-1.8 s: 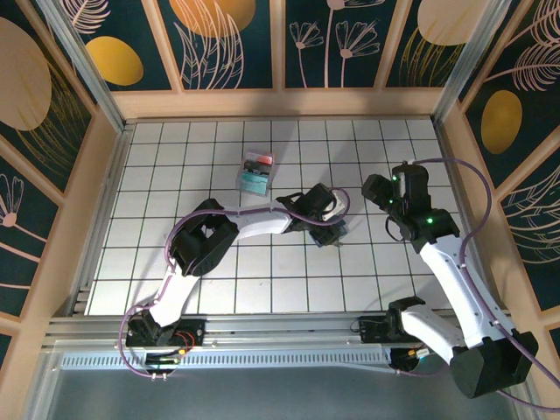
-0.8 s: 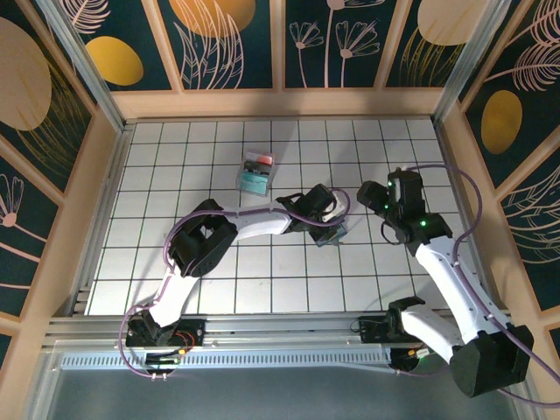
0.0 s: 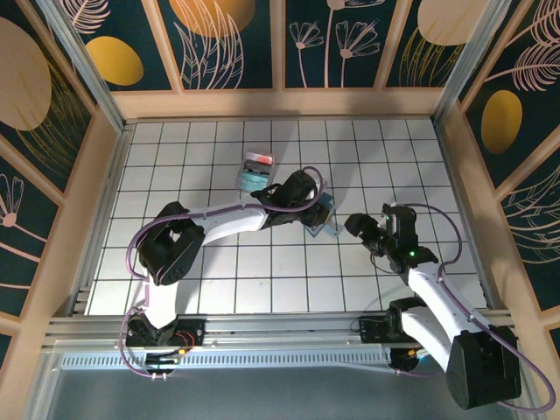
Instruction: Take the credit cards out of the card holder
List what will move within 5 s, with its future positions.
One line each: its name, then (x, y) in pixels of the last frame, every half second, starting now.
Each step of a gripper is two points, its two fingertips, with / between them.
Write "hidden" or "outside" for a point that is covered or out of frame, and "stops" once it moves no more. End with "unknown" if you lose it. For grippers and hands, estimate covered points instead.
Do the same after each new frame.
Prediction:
blue card holder: (318, 215) (317, 187) (320, 184) (323, 181) (324, 179) (325, 178) (325, 175) (325, 170) (326, 169) (328, 175) (327, 179)
robot's left gripper: (311, 207)/(322, 212) (306, 183)/(317, 184) (310, 183)/(320, 183) (311, 178)/(320, 178) (311, 174)/(320, 174) (311, 174)/(319, 174) (312, 172)/(320, 172) (309, 171)/(322, 171) (314, 181)/(331, 181) (317, 183)/(334, 184) (320, 184)/(336, 185)
robot's right gripper: (348, 222)/(360, 234) (351, 202)/(361, 211) (345, 198)/(352, 202) (340, 199)/(346, 204) (334, 197)/(337, 199) (332, 193)/(333, 194) (331, 192)/(332, 192) (333, 187)/(333, 187) (339, 185)/(339, 185) (342, 187)/(342, 187) (340, 190)/(340, 190)

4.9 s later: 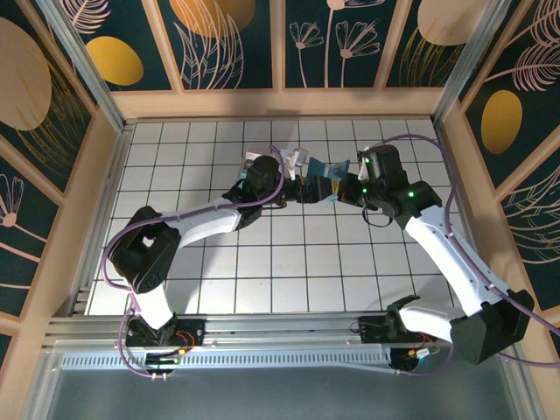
blue card holder: (327, 179) (325, 178) (323, 180) (322, 180) (323, 178) (326, 174) (323, 171) (324, 173) (325, 175) (324, 193) (300, 209)
red and white credit card: hidden hidden hidden hidden hidden hidden (320, 171) (321, 174) (321, 177) (317, 197) (292, 215)
robot's left gripper: (319, 184)/(336, 185) (320, 181)/(336, 182) (314, 188)/(326, 188) (308, 191)/(319, 190) (309, 191)/(314, 191) (311, 188)/(311, 188) (311, 184)/(311, 184) (311, 185)/(311, 185) (312, 188)/(312, 188) (295, 198)/(301, 197) (254, 200)/(277, 194)
robot's right gripper: (340, 190)/(340, 190) (340, 186)/(340, 186) (337, 186)/(338, 186) (337, 185)/(337, 185) (339, 184)/(339, 185) (341, 184)/(342, 184) (331, 175)/(331, 175) (339, 178)/(340, 178) (340, 174)/(343, 175) (338, 187)/(338, 187) (313, 206)/(313, 206)

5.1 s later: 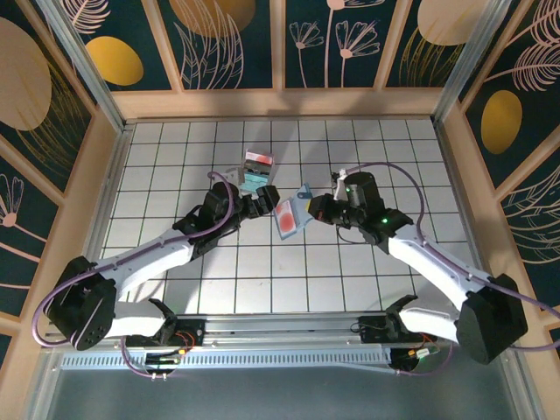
blue card holder: (294, 213) (299, 222) (303, 231) stops
red and white credit card: (285, 218) (289, 226) (292, 234) (293, 234) stops
robot's left gripper: (250, 198)/(274, 191) (248, 200)/(274, 193) (255, 206)/(277, 202) (270, 222)/(286, 222) (271, 230)/(288, 230) (281, 229)/(293, 230) (284, 217)/(295, 218) (285, 224)/(290, 224) stops
robot's right gripper: (308, 207)/(308, 207) (308, 221)/(308, 221) (323, 216)/(332, 221) (343, 213)/(353, 218) (355, 210)/(365, 216) (356, 195)/(365, 199) (323, 217)/(331, 220) (312, 221)/(317, 224) (307, 225)/(312, 227) stops

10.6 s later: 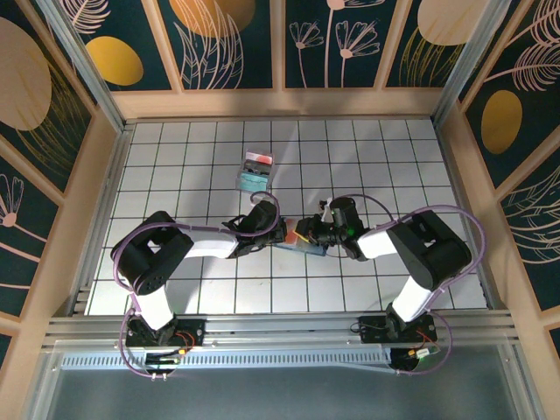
red and white credit card: (291, 233) (290, 232) (290, 232) (291, 231) (293, 230) (294, 230) (295, 230) (297, 230) (298, 230) (310, 224) (312, 213)
robot's left gripper: (282, 229)/(284, 229) (281, 230)/(283, 229) (281, 230)/(283, 229) (274, 230)/(284, 228) (271, 229)/(284, 228) (270, 229)/(285, 228) (270, 228)/(281, 227) (269, 228)/(280, 226) (269, 227)/(281, 226) (266, 228)/(280, 226) (250, 214)/(279, 209)
robot's right gripper: (294, 230)/(296, 232) (297, 225)/(299, 228) (296, 225)/(298, 227) (294, 225)/(296, 227) (298, 226)/(298, 226) (300, 227)/(300, 227) (299, 226)/(301, 227) (302, 228)/(302, 228) (306, 228)/(306, 228) (315, 221)/(315, 221) (316, 210)/(316, 210)

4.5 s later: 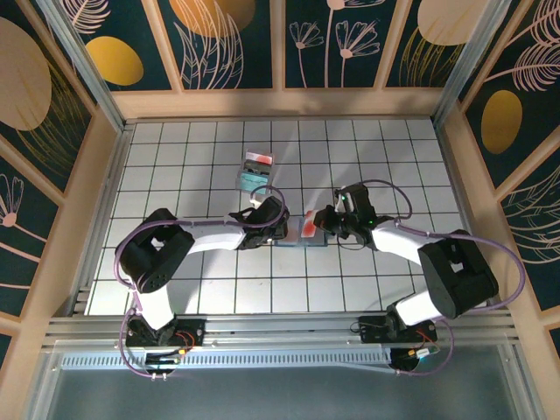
red and white credit card: (310, 224) (312, 213) (308, 202) (299, 202) (296, 203) (295, 204) (293, 205) (288, 190) (286, 184) (285, 190) (285, 199)
robot's left gripper: (267, 228)/(280, 226) (251, 215)/(280, 210) (234, 198)/(264, 192) (259, 179)/(281, 185) (282, 187)/(293, 200) (293, 205)/(293, 205) (289, 203)/(289, 204) (275, 182)/(275, 183) (275, 179)/(275, 179) (276, 149)/(289, 163) (287, 175)/(292, 188)
robot's right gripper: (314, 221)/(315, 221) (316, 210)/(316, 210) (311, 199)/(311, 199) (302, 199)/(302, 199) (295, 207)/(295, 207) (299, 211)/(299, 211) (312, 198)/(322, 188) (305, 203)/(308, 193) (296, 191)/(296, 191) (291, 188)/(291, 188) (296, 206)/(296, 206)

